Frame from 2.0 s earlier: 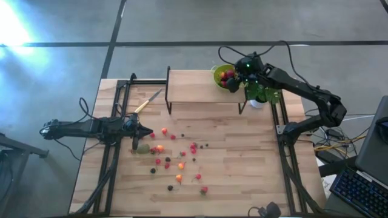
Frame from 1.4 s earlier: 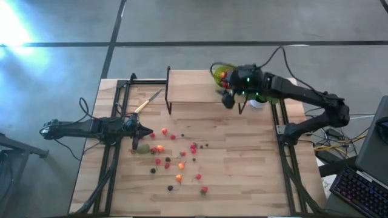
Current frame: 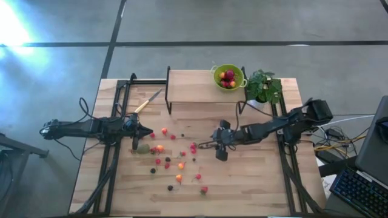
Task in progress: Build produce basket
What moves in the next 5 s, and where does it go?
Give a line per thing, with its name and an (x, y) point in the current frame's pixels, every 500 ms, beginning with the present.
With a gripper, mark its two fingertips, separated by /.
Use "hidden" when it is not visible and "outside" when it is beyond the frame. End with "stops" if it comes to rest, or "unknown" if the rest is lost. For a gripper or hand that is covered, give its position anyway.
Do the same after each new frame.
dark blueberry: (207, 145) (207, 145) (207, 145) (207, 145) (206, 143) (206, 137) (215, 112) (226, 85) (233, 80) (235, 79) hidden
robot's right gripper: (209, 145)/(210, 138) (208, 147)/(209, 141) (206, 147)/(207, 143) (205, 147)/(205, 144) (205, 147)/(206, 145) (205, 141)/(205, 139) (212, 113)/(213, 111) (226, 85)/(227, 83) (233, 80)/(234, 79) (235, 80)/(237, 79) (235, 81)/(238, 78)

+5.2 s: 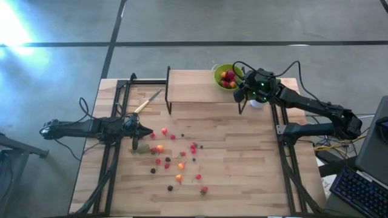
robot's right gripper: (234, 81)/(238, 78) (230, 87)/(233, 83) (218, 128)/(219, 126) (212, 142)/(212, 140) (205, 150)/(206, 144) (202, 149)/(203, 142) (201, 150)/(202, 143) (201, 149)/(202, 143) (201, 149)/(201, 144) (201, 147)/(201, 146) (200, 145)/(201, 144)

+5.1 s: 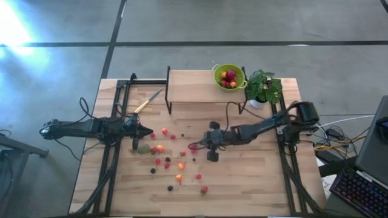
dark blueberry: (201, 142) (214, 113) (234, 81) (233, 82) (231, 83) (230, 84) (230, 84) hidden hidden hidden hidden
robot's right gripper: (200, 143)/(201, 142) (215, 104)/(216, 102) (234, 80)/(236, 79) (235, 81)/(235, 80) (236, 81)/(239, 78) (235, 79)/(241, 74) (231, 85)/(234, 81) (234, 82)/(236, 80) (227, 104)/(227, 103) (224, 133)/(224, 132) (230, 163)/(230, 163)

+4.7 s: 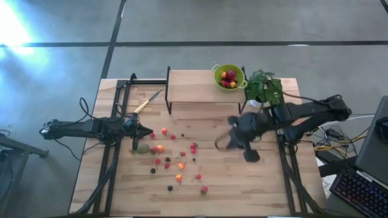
robot's right gripper: (228, 149)/(228, 149) (230, 168)/(230, 168) (216, 179)/(216, 179) (205, 181)/(203, 175) (201, 182)/(198, 173) (198, 179)/(197, 172) (199, 180)/(197, 171) (199, 182)/(197, 172) (198, 182)/(197, 175) (198, 182)/(197, 178) (199, 183)/(197, 179)

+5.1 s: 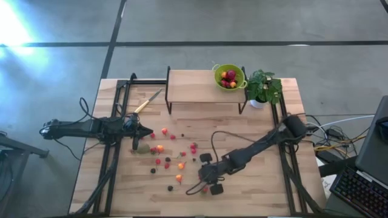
red cherry: (200, 176) (209, 142) (221, 99) (230, 83) (236, 78) (235, 78) hidden hidden (235, 80) stops
robot's right gripper: (200, 180)/(199, 176) (207, 144)/(207, 140) (218, 102)/(220, 98) (230, 84)/(232, 81) (235, 80)/(238, 77) (234, 80)/(239, 75) (223, 95)/(225, 90) (213, 129)/(214, 127) (212, 163)/(212, 163) (205, 181)/(204, 180) (201, 198)/(197, 193)

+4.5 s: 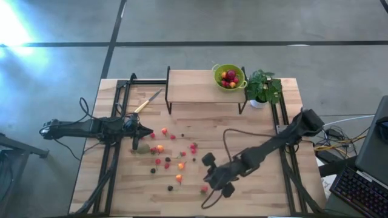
red strawberry: (204, 190) hidden hidden hidden hidden hidden hidden hidden hidden (230, 75) (230, 76)
robot's right gripper: (205, 181)/(204, 180) (201, 198)/(197, 193) (202, 199)/(199, 194) (201, 196)/(201, 195) (202, 195)/(202, 195) (203, 185)/(203, 185) (200, 160)/(200, 160) (207, 127)/(207, 127) (219, 82)/(219, 82) (230, 67)/(230, 67) (230, 70)/(232, 67)

